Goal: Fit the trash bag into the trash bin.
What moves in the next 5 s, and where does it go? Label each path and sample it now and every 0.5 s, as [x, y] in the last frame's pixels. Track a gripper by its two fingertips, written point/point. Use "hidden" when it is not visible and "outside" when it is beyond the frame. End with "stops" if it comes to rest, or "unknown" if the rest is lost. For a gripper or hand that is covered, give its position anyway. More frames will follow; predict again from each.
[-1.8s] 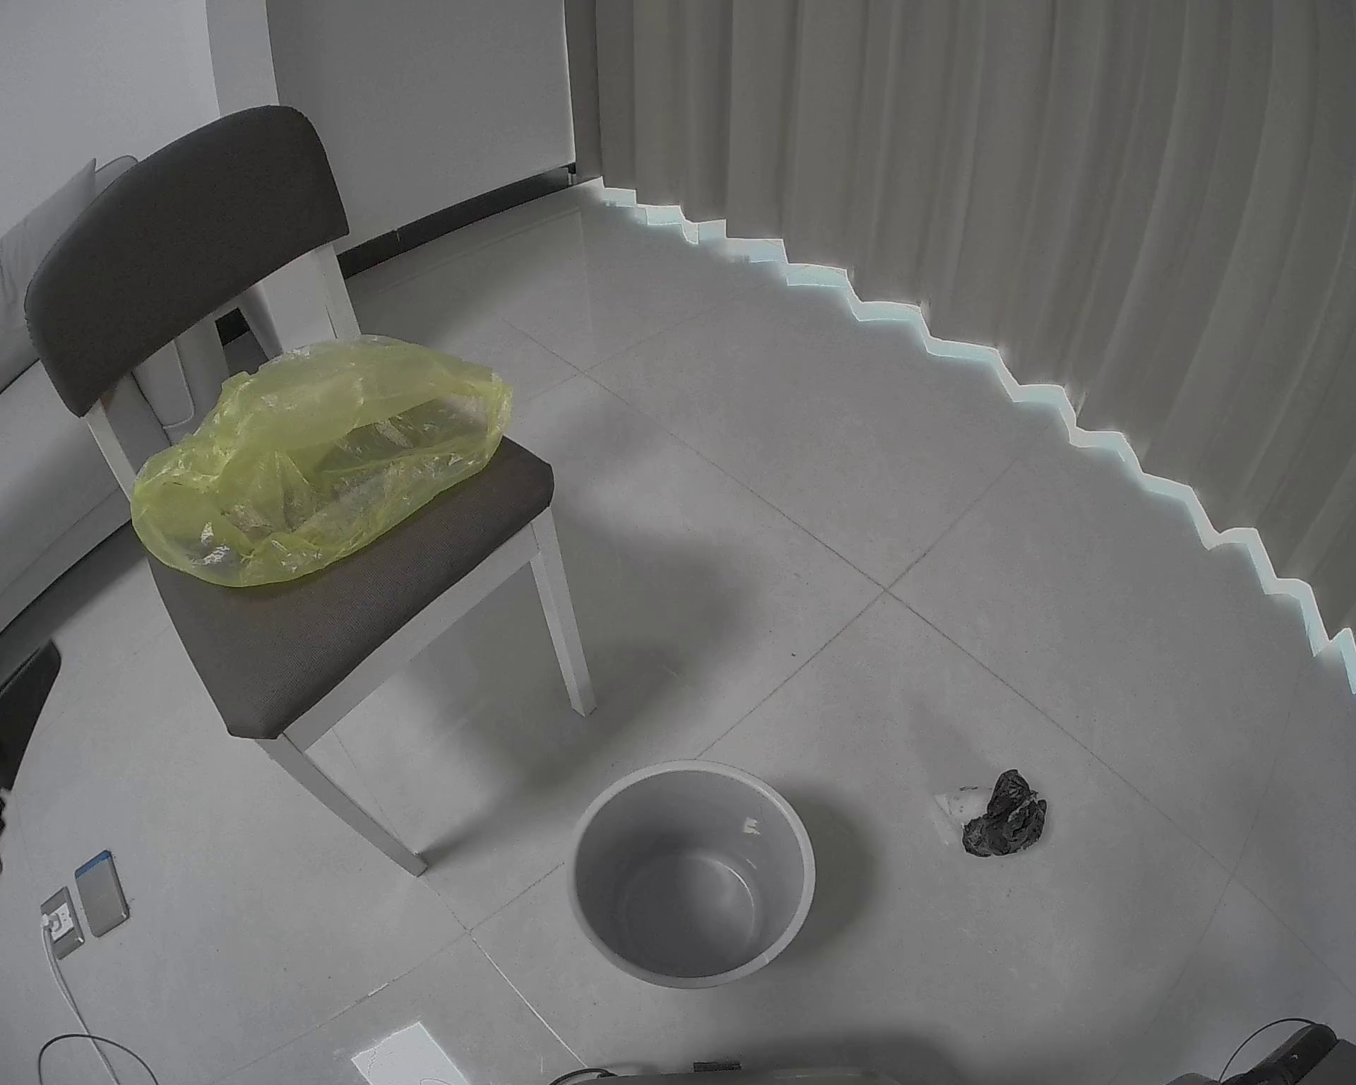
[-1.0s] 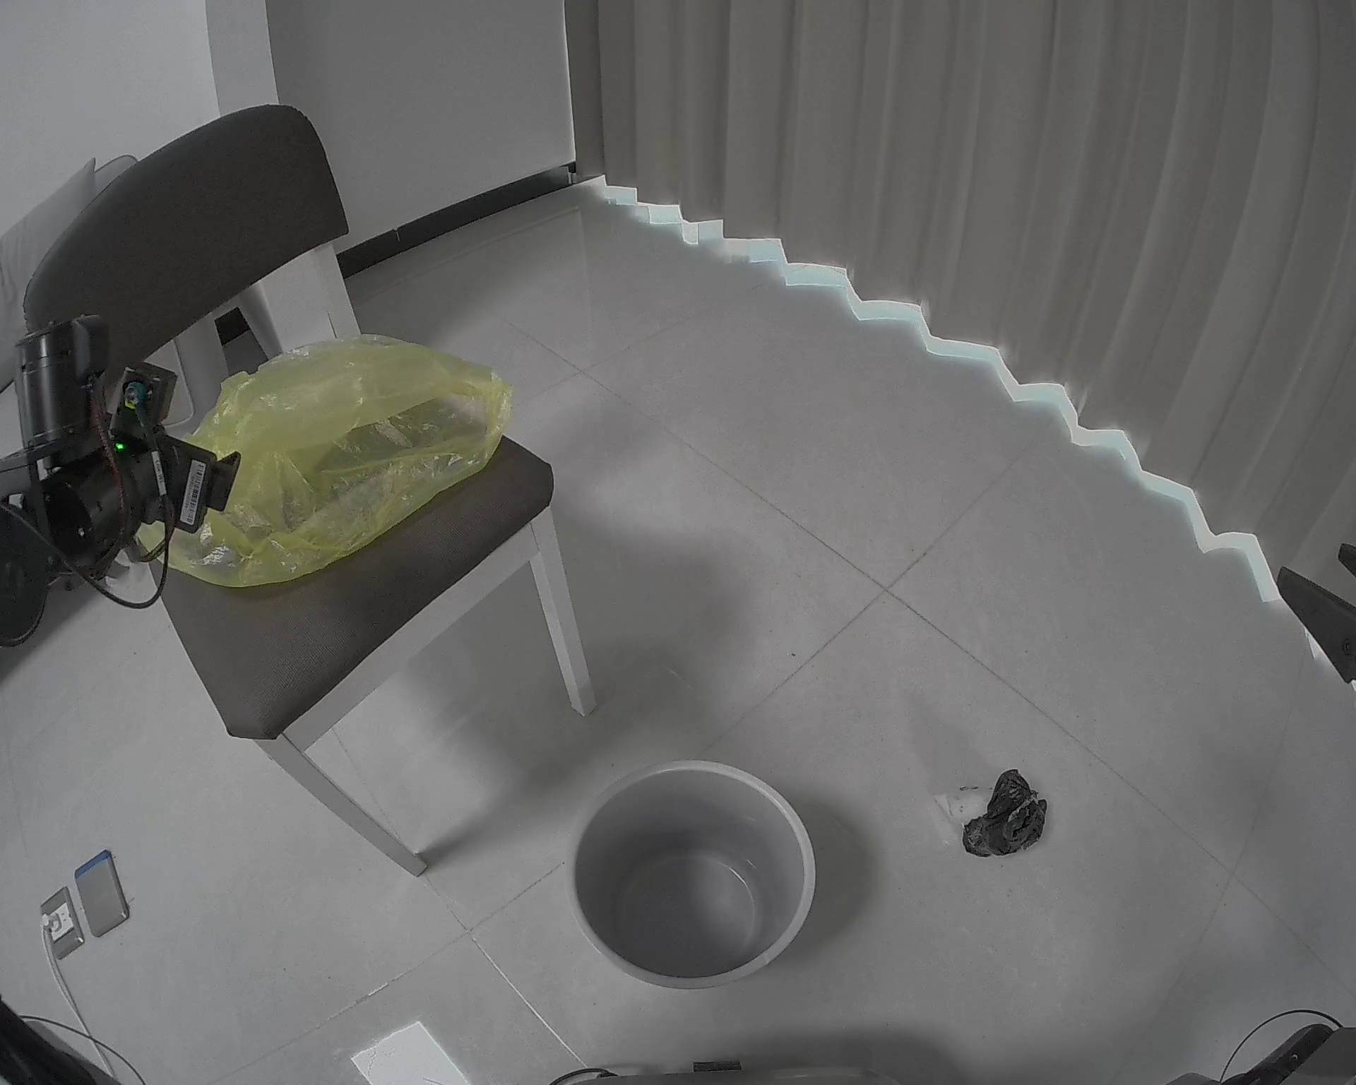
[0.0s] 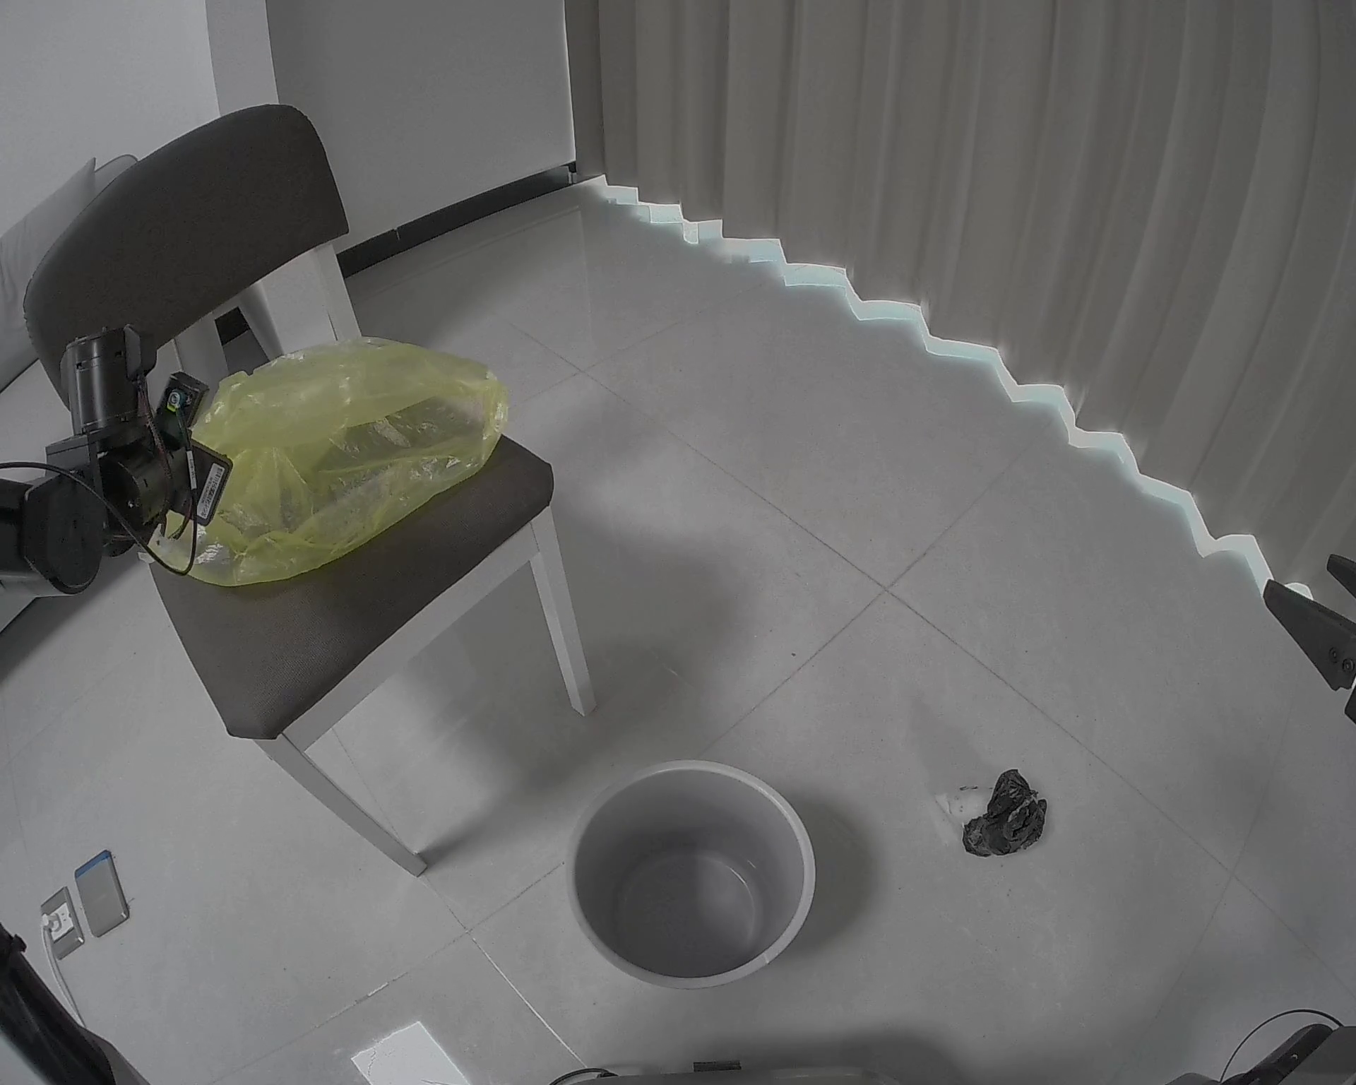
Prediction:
yellow plastic trash bag: [320, 460] [330, 465] [470, 432] [721, 331] [759, 316] [683, 361] [593, 415] [602, 420] [603, 414] [618, 410] [650, 418]
robot's left gripper: [171, 437]/[220, 466] [215, 414]/[221, 416] [373, 256]/[379, 259] [438, 104]/[446, 107] [456, 81]/[464, 83] [470, 91]/[478, 93] [480, 79]/[488, 81] [461, 80]/[469, 82] [470, 70]/[479, 71] [484, 58]/[494, 59] [498, 69]/[507, 70]
robot's right gripper: [1271, 586]/[1331, 565] [1260, 597]/[1320, 573] [1241, 546]/[1296, 518] [1101, 588]/[1169, 548] [1090, 574]/[1160, 533] [1189, 617]/[1240, 570] [1024, 635]/[1099, 598] [930, 719]/[1023, 662] [834, 686]/[950, 635] [756, 679]/[880, 636] [839, 659]/[845, 657]

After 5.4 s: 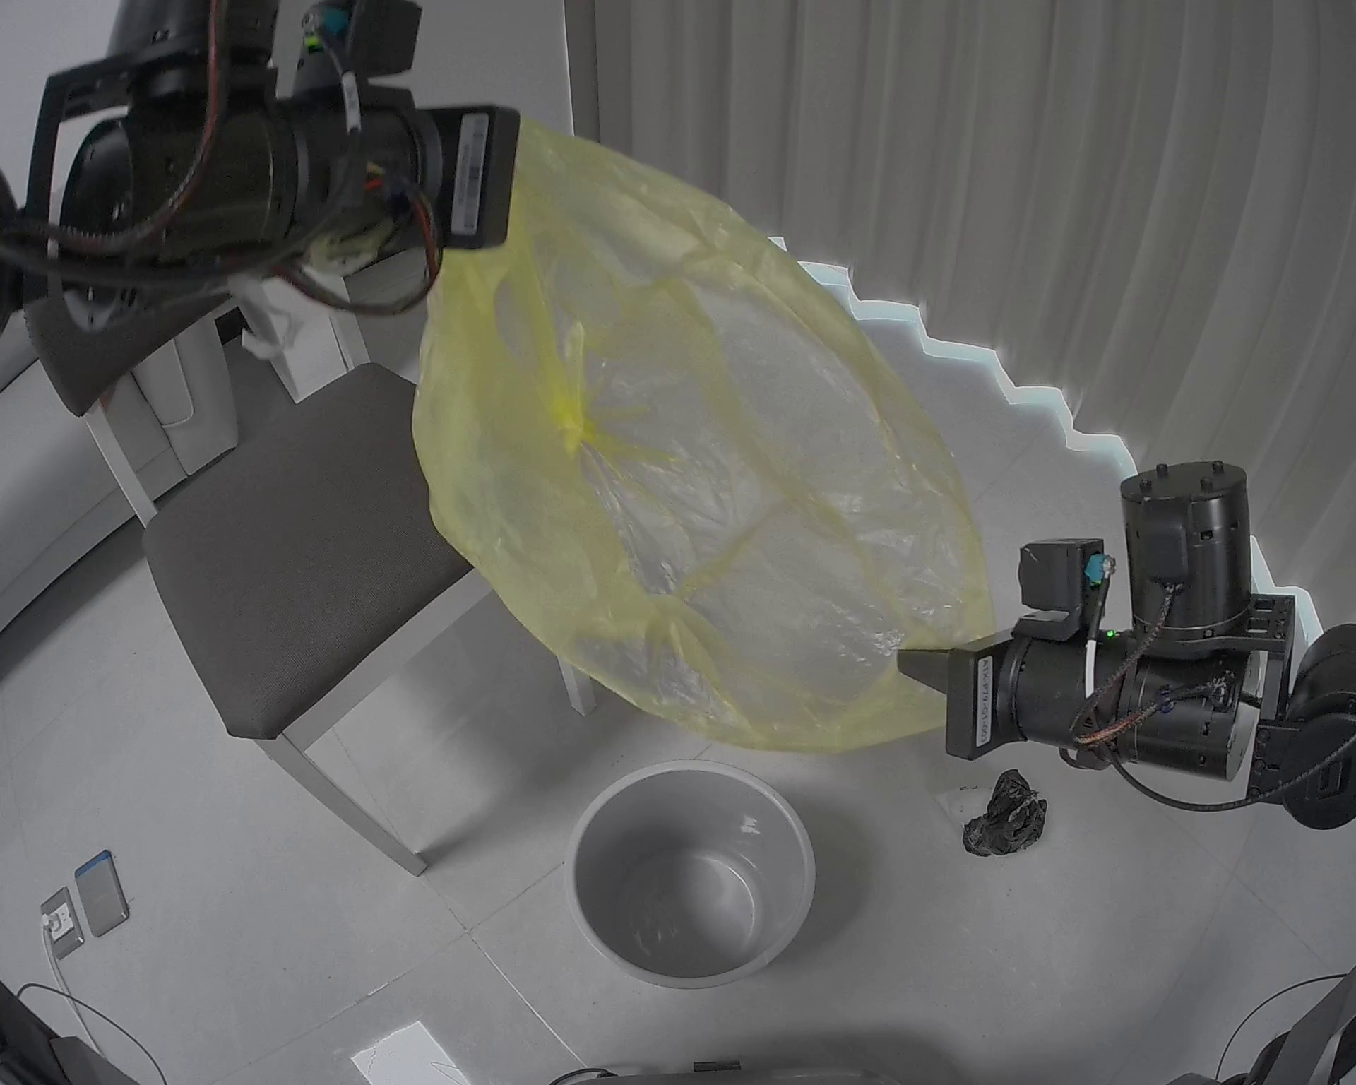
yellow plastic trash bag: [682, 456] [716, 642] [735, 772] [745, 843] [742, 826] [723, 855] [717, 868] [707, 873] [699, 868] [707, 852] [711, 850]
robot's left gripper: [502, 190]/[512, 191] [521, 520]/[530, 521] [556, 709]/[564, 710] [585, 743]/[592, 744] [594, 723]/[600, 723] [561, 760]/[567, 759] [566, 774]/[572, 773] [545, 801]/[551, 801] [559, 777]/[564, 776] stops
robot's right gripper: [902, 659]/[908, 658] [942, 741]/[947, 740] [940, 901]/[944, 898] [927, 934]/[932, 931] [911, 890]/[915, 888] [869, 892]/[873, 890] [863, 909]/[867, 907] [858, 902]/[861, 900] [846, 900]/[887, 877] [841, 860]/[927, 816] [857, 889]/[940, 837]

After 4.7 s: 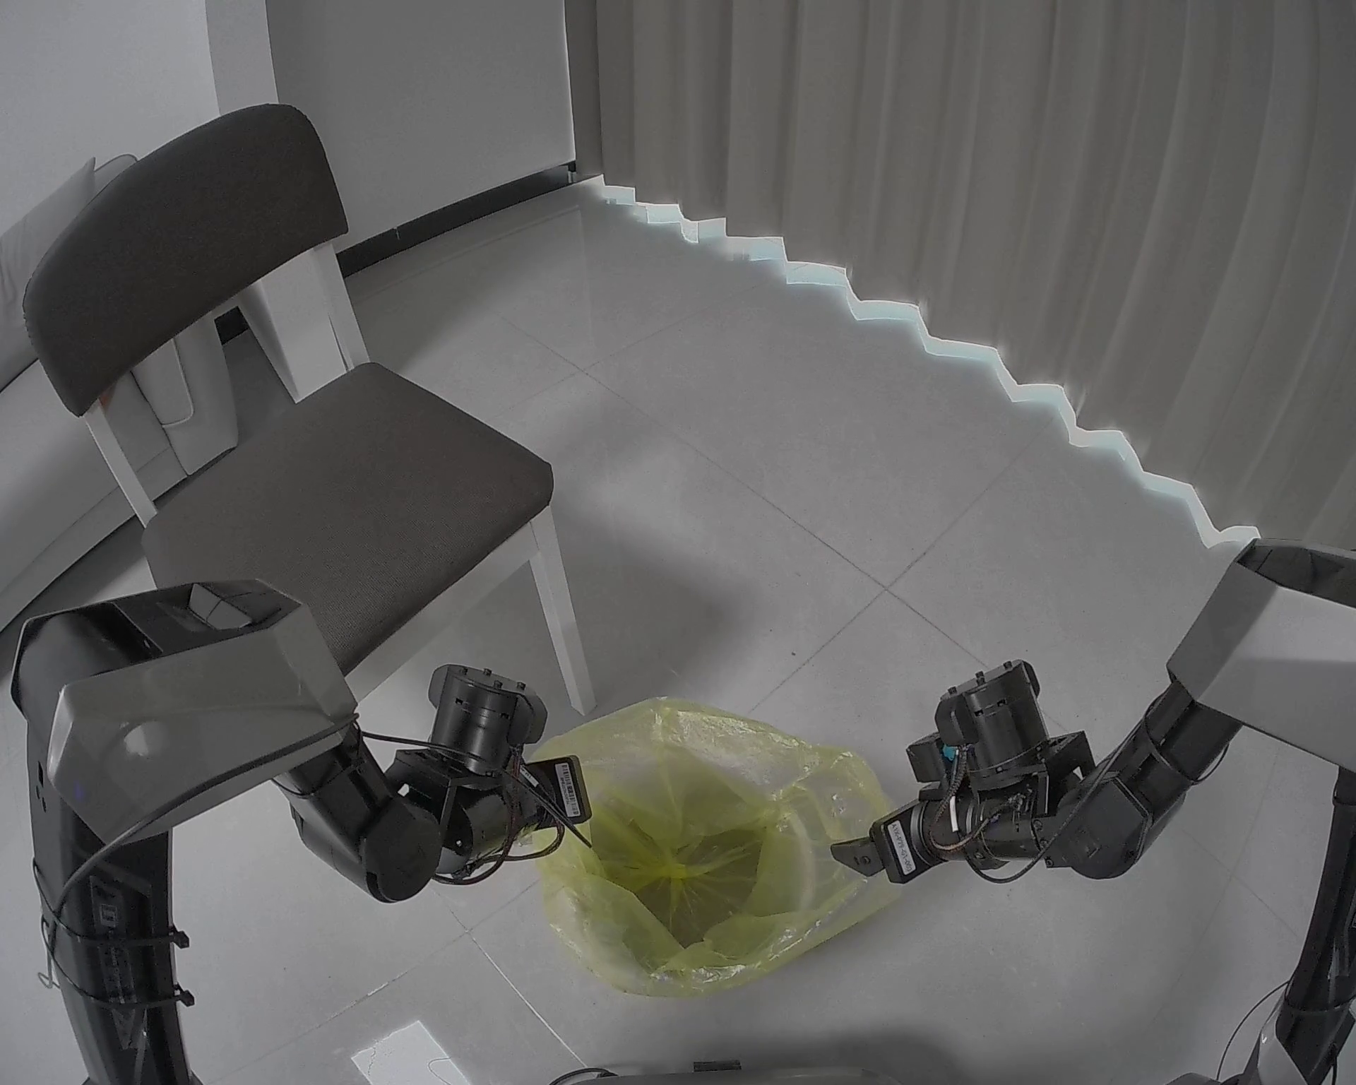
yellow plastic trash bag: [710, 846] [712, 853] [714, 861] [715, 860] [716, 856] [715, 858] [713, 859] [713, 864] stops
robot's left gripper: [556, 787]/[562, 786] [566, 779]/[571, 778] [568, 788]/[573, 787] [568, 763]/[574, 762] [547, 767]/[596, 761] [510, 785]/[607, 774] [495, 800]/[592, 790] [495, 809]/[592, 800] [495, 820]/[590, 811] [501, 800]/[596, 793] [479, 788]/[569, 783]
robot's right gripper: [838, 848]/[925, 804] [848, 885]/[931, 836] [839, 835]/[924, 805] [782, 813]/[868, 777] [760, 822]/[844, 784] [758, 821]/[841, 784] [796, 800]/[813, 792] [827, 798]/[830, 797] [814, 833]/[822, 829] [811, 854]/[891, 811] [819, 921]/[898, 866]

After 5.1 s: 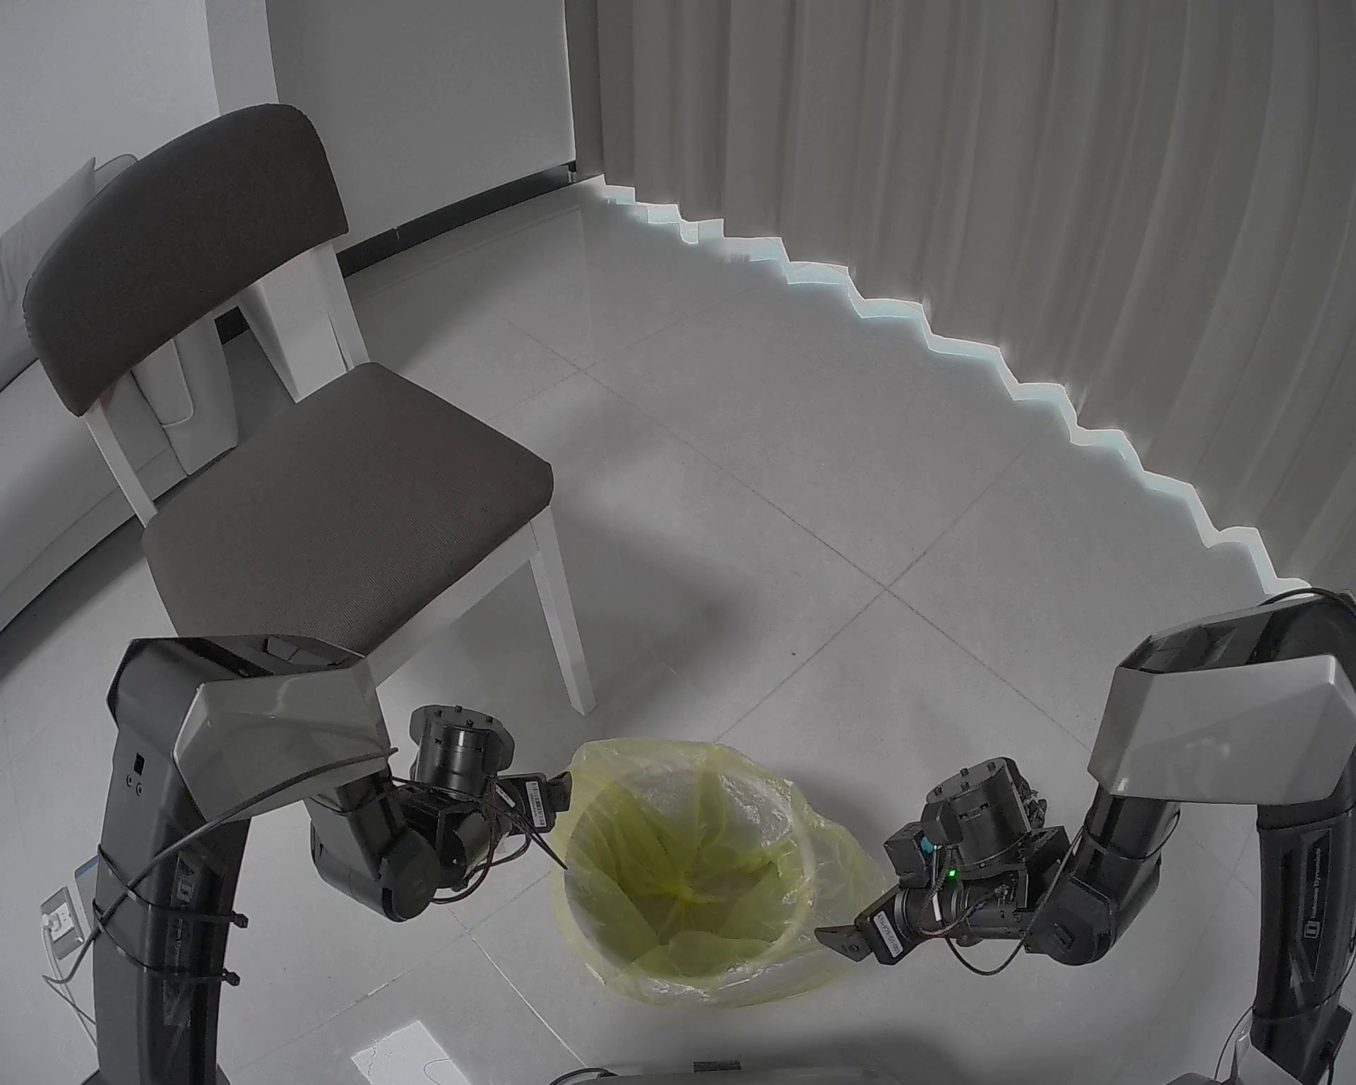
yellow plastic trash bag: [712, 873] [707, 877] [707, 877] [708, 875] [709, 873] [710, 873] [710, 873] [710, 873] [709, 864] [707, 840] [704, 826]
crumpled black plastic wrapper: hidden [1000, 816] [1000, 816] hidden [1000, 816] [1000, 816] [1000, 816] [1000, 816] [999, 808] [996, 789] [994, 778]
robot's left gripper: [477, 790]/[567, 785] [483, 788]/[577, 784] [487, 784]/[584, 782] [489, 780]/[585, 777] [516, 760]/[610, 758] [515, 756]/[604, 757] [517, 744]/[606, 746] [495, 734]/[589, 736] [486, 741]/[581, 749] [490, 712]/[587, 720] [493, 701]/[591, 707]
robot's right gripper: [821, 930]/[899, 873] [824, 940]/[898, 885] [821, 920]/[895, 865] [856, 893]/[933, 834] [858, 852]/[937, 796] [865, 803]/[945, 756] [909, 776]/[989, 736] [841, 784]/[918, 741] [819, 814]/[893, 768] [830, 814]/[904, 766] [831, 804]/[900, 757]

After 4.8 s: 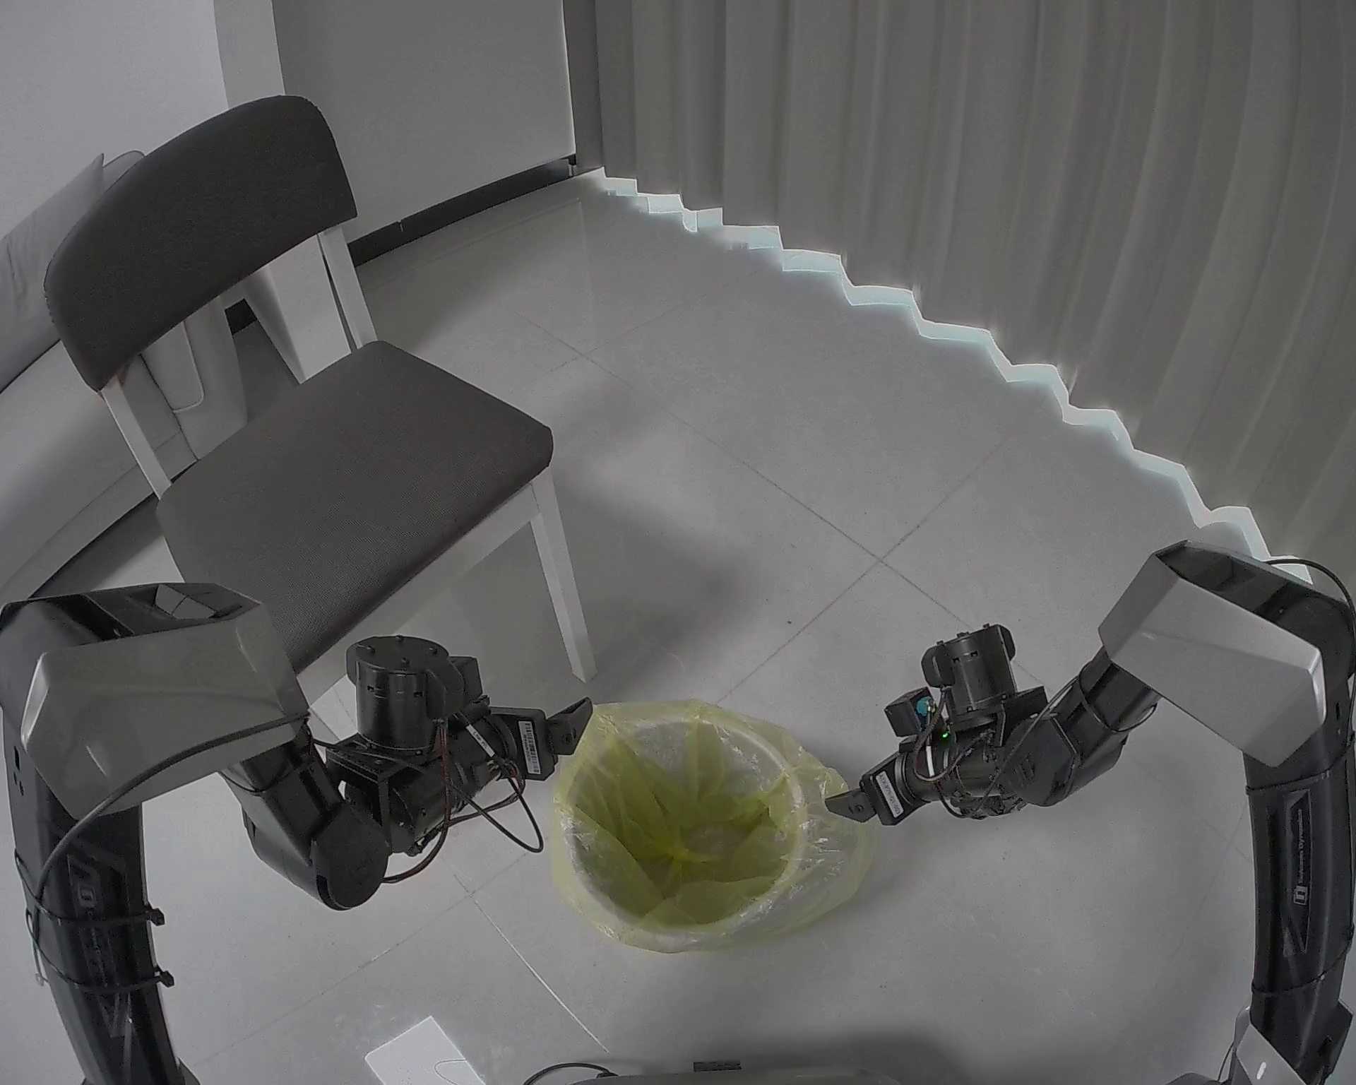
crumpled black plastic wrapper: [994, 778] [994, 778] [994, 773] [991, 769] [989, 765] [989, 763] [991, 764] [992, 751] [944, 646] [805, 698] [731, 782]
robot's left gripper: [490, 706]/[588, 713] [496, 703]/[593, 710] [494, 708]/[591, 715] [500, 712]/[596, 719] [502, 724]/[598, 733] [499, 728]/[596, 736] [498, 727]/[595, 735] [496, 724]/[593, 732] [474, 717]/[571, 724] [429, 691]/[529, 689] [410, 677]/[511, 672]
robot's right gripper: [832, 802]/[903, 756] [825, 799]/[890, 752] [870, 783]/[936, 740] [950, 736]/[1013, 700] [949, 718]/[1010, 687] [962, 730]/[1020, 700] [971, 745]/[1021, 719] [1005, 717]/[1008, 715] [978, 598]/[982, 596] [795, 638]/[799, 634] [722, 738]/[726, 735]

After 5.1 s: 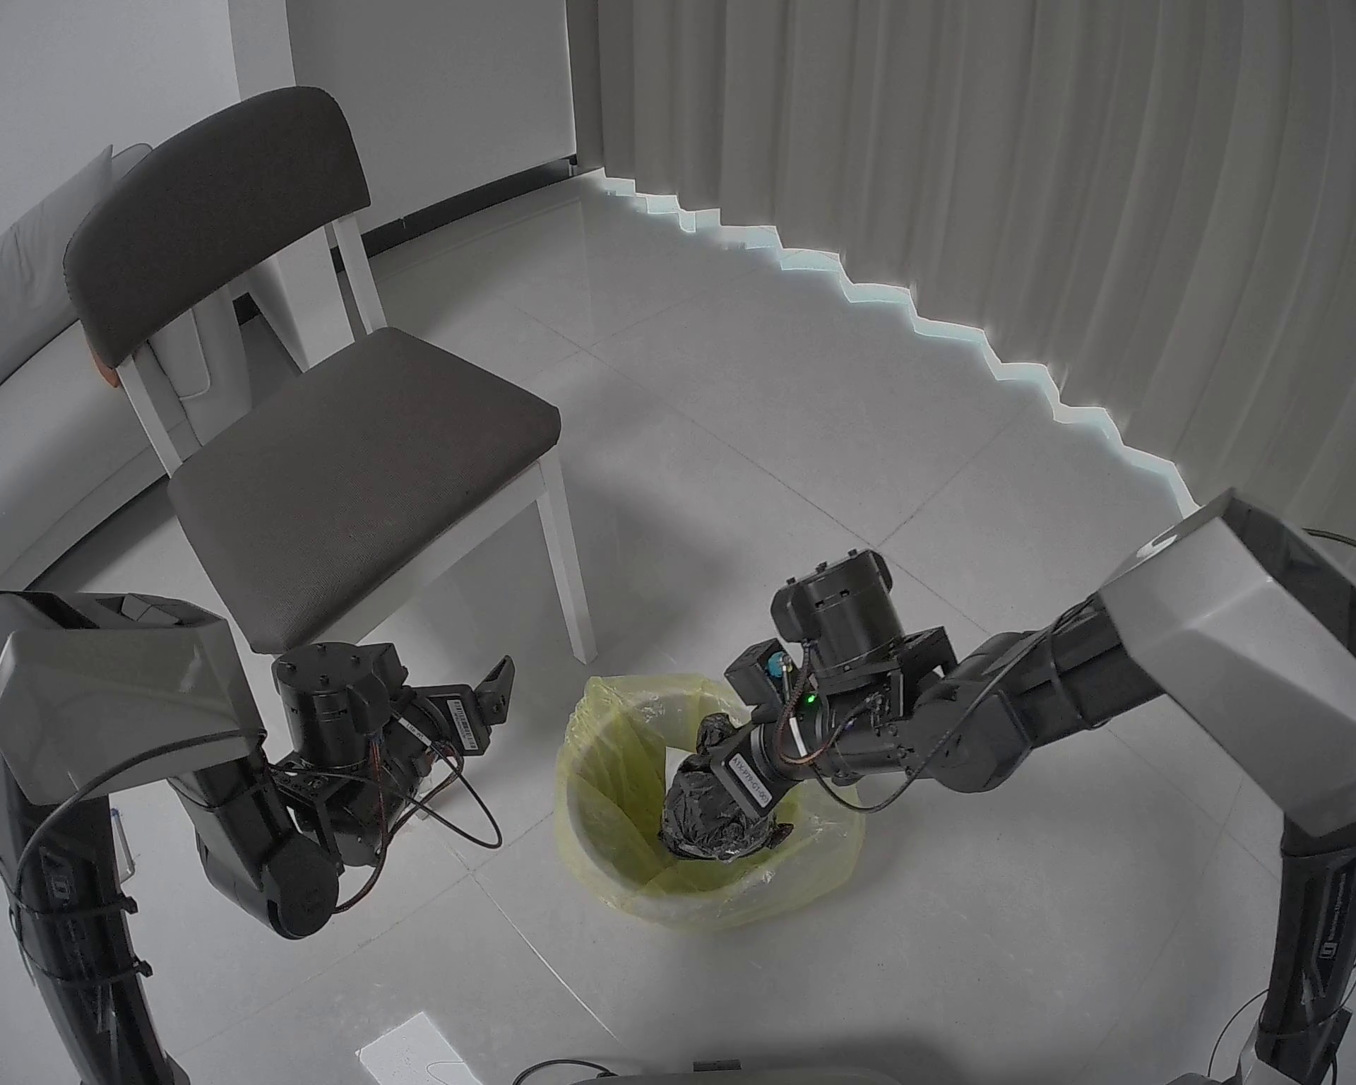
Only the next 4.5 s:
crumpled black plastic wrapper: [720, 799] [710, 797] [707, 825] [706, 841] stops
robot's left gripper: [409, 677]/[509, 672] [402, 680]/[501, 673] [409, 690]/[507, 684] [411, 701]/[508, 697] [414, 718]/[511, 716] [421, 723]/[518, 721] [434, 722]/[530, 721] [433, 723]/[530, 722] [419, 705]/[524, 708] [316, 632]/[430, 643]
robot's right gripper: [716, 749]/[720, 746] [697, 759]/[700, 756] [669, 792]/[738, 732] [763, 793]/[832, 735] [826, 821]/[887, 759] [818, 805]/[877, 748] [811, 791]/[868, 737] [856, 796]/[915, 741] [916, 753]/[983, 694] [1044, 614]/[1131, 573]

